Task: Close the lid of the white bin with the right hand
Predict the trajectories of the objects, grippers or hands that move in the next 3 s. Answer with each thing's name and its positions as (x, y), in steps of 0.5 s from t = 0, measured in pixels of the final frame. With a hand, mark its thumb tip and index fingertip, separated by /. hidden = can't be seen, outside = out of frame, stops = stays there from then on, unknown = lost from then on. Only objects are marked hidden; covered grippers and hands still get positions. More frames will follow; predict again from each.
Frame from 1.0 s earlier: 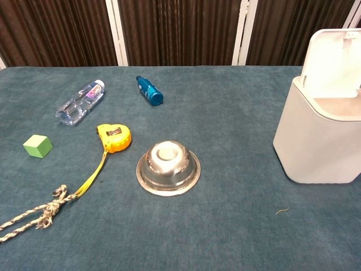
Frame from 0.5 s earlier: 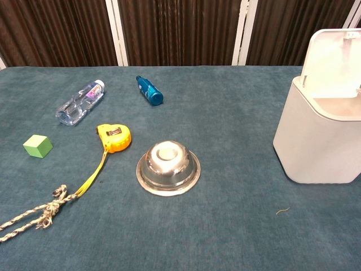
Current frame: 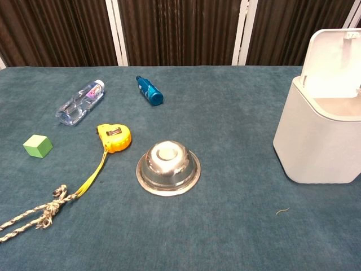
white bin lid: (336, 63) (336, 63) (336, 69) (335, 83) (340, 97) (336, 94) (339, 96)
right hand: outside outside (359, 46)/(336, 46) (360, 69)/(338, 82) (360, 93)/(341, 104) (360, 95)/(343, 102) outside

